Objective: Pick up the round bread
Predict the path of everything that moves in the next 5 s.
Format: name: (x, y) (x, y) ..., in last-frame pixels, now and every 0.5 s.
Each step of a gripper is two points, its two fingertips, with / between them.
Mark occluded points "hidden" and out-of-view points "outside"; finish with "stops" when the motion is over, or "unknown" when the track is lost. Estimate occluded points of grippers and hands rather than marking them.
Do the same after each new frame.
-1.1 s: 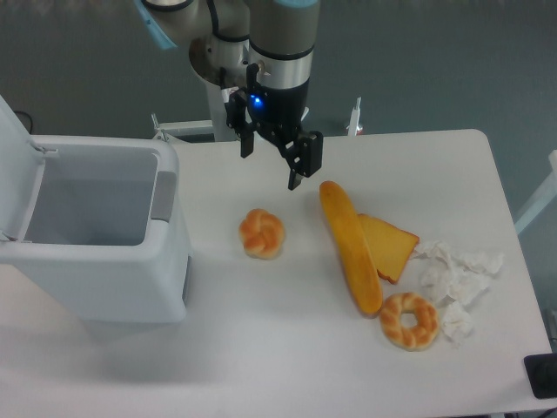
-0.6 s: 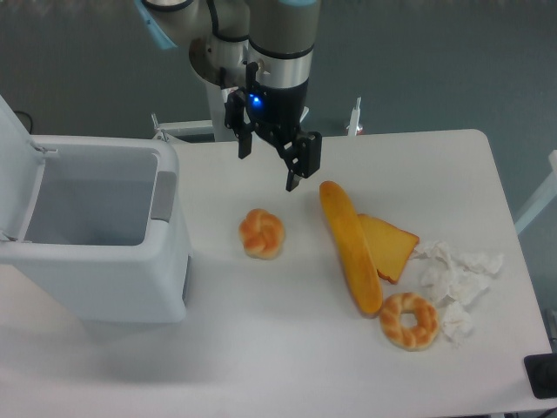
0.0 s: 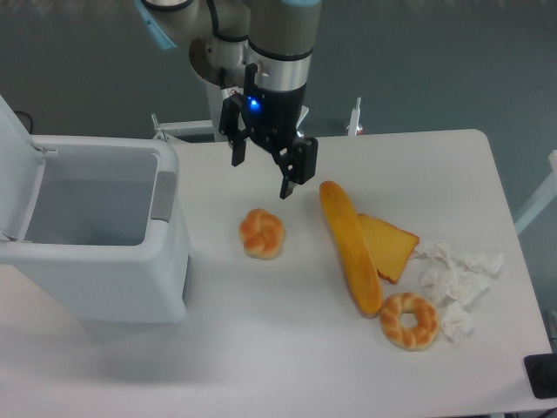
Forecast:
gripper: (284, 194)/(239, 164) (274, 204)/(232, 173) (269, 210)/(228, 178) (271, 215)/(235, 181) (267, 220)/(241, 182) (258, 230)/(234, 191) (263, 236)/(238, 198) (271, 239)/(245, 202) (275, 240)/(250, 204) (280, 241)/(252, 207) (289, 240)/(256, 212)

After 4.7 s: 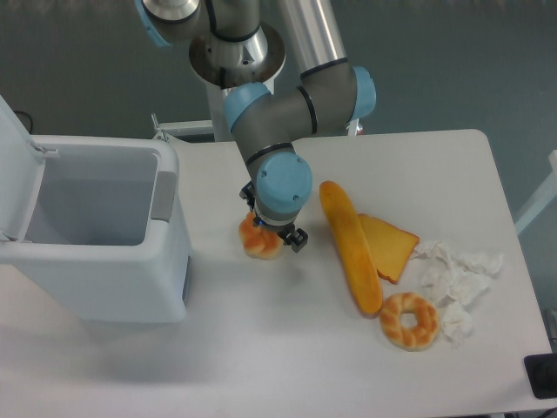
round knotted bread roll: (262, 233) (262, 233) (262, 233) (262, 233) (260, 233) (259, 235) (261, 238) (269, 243) (281, 240) (283, 229) (294, 217)
gripper: (286, 241)/(257, 209) (289, 249)/(255, 221) (288, 252)/(253, 226) (283, 249)/(249, 223) (276, 248)/(243, 222) (270, 247)/(244, 228) (261, 240)/(257, 238) (267, 244)/(267, 244) (279, 247)/(279, 247) (276, 228)/(276, 228) (288, 221)/(288, 221)

